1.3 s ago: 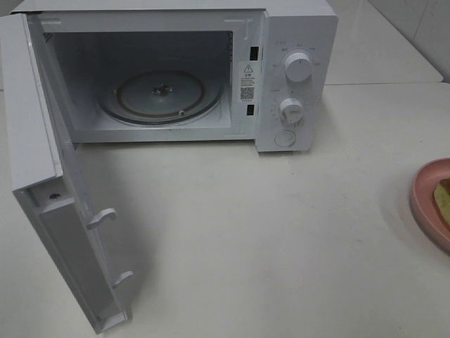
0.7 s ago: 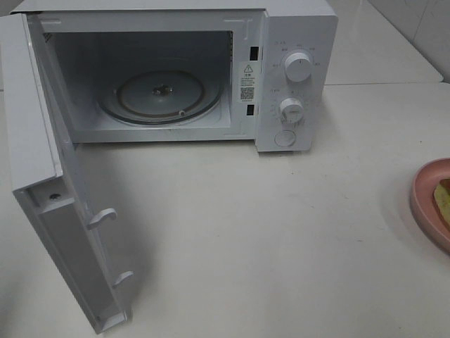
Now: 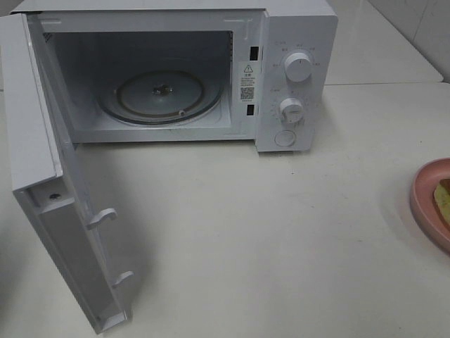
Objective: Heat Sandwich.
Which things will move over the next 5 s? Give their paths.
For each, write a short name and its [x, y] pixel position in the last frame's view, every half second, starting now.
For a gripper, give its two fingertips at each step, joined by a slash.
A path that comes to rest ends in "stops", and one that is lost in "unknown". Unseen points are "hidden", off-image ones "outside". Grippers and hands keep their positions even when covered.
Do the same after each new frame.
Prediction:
white microwave door: [57, 158] [57, 158] [57, 158] [75, 158] [119, 130] [140, 109] [145, 97] [146, 92] stops
black robot gripper: outside outside outside [48, 153]/[34, 108] [101, 130]/[77, 89] [162, 110]/[131, 73] [218, 102]/[184, 67] [245, 96]/[211, 63] [255, 95]/[221, 63] [253, 120]/[228, 95] [248, 151]/[235, 134]

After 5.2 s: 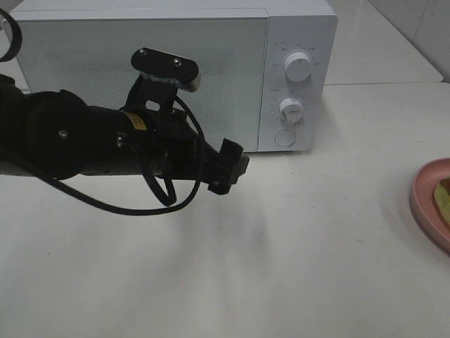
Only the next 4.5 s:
black robot gripper: [247, 163]/[238, 149] [184, 213]/[176, 198] [84, 197]/[77, 185] outside outside outside outside outside outside outside

